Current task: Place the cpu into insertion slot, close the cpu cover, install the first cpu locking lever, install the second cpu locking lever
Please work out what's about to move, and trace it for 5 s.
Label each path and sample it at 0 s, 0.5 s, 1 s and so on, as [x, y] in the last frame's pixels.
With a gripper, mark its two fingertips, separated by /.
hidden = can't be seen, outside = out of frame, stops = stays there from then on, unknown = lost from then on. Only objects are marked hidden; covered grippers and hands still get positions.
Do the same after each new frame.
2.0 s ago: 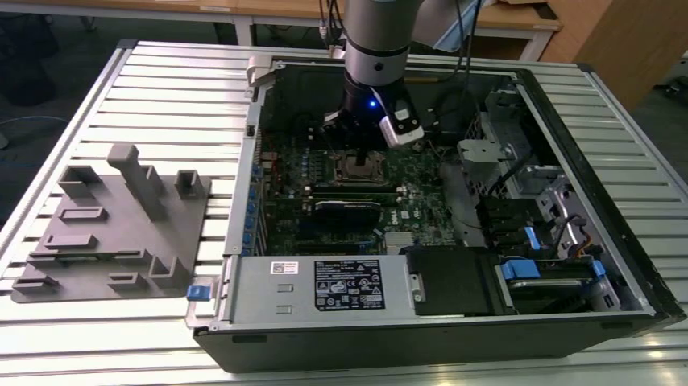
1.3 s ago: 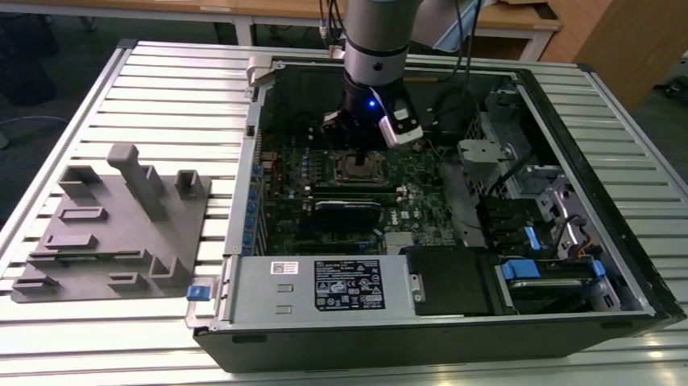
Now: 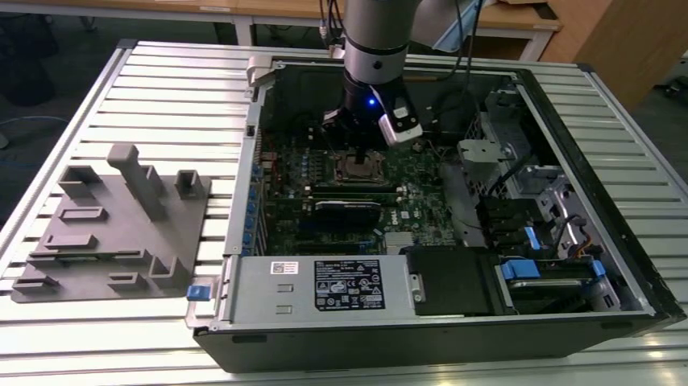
gripper: [360, 160]/[360, 160] [360, 159]/[360, 159] [361, 157]/[360, 157] [362, 151]/[361, 151] [363, 145]/[362, 145] [364, 138]/[363, 138] [364, 136]/[364, 136] [364, 135]/[364, 135] [361, 135]/[361, 135] [353, 135]/[353, 135] [343, 135]/[343, 135]

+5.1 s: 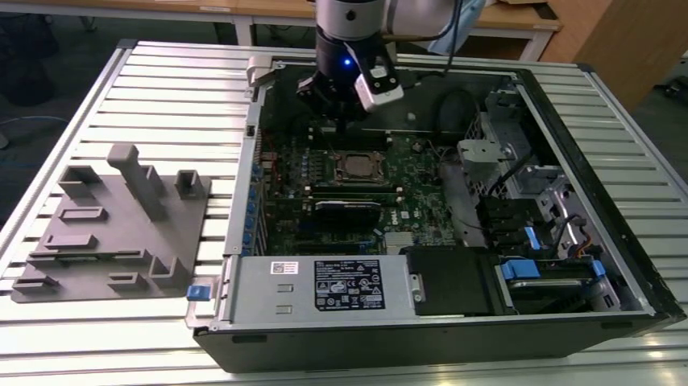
gripper: [341, 135]/[341, 135] [330, 135]/[329, 135] [320, 135]/[319, 135] [318, 135]/[318, 135] [318, 132]/[318, 132] [316, 131]/[316, 131] [313, 132]/[312, 132] [312, 130]/[312, 130] stops

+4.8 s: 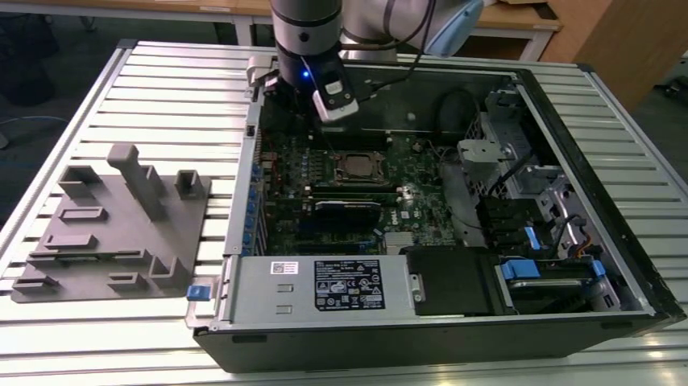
metal cpu locking lever: [327, 140] [327, 140] [327, 140] [328, 140] [329, 139] [330, 137] [335, 135] [349, 140] stops
gripper: [311, 125]/[311, 125] [311, 125]/[310, 125] [310, 126]/[310, 126] [311, 126]/[311, 126] [315, 126]/[315, 126] [323, 126]/[323, 126] [333, 127]/[333, 127] [342, 127]/[341, 127] stops

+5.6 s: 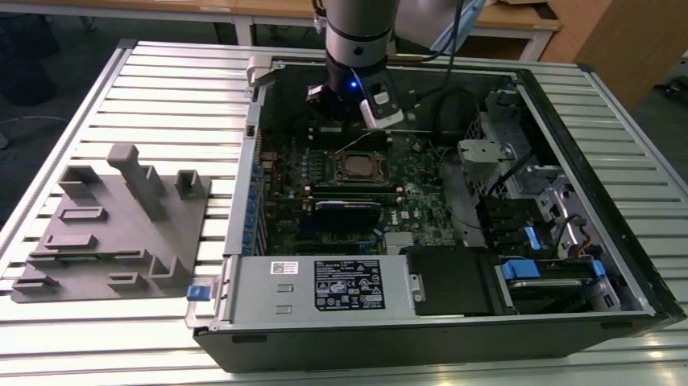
gripper: [347, 131]/[347, 131] [350, 132]/[349, 132] [351, 135]/[350, 135] [352, 137]/[352, 137] [353, 137]/[353, 137] [354, 137]/[353, 136] [354, 137]/[354, 137] [355, 138]/[355, 138] stops

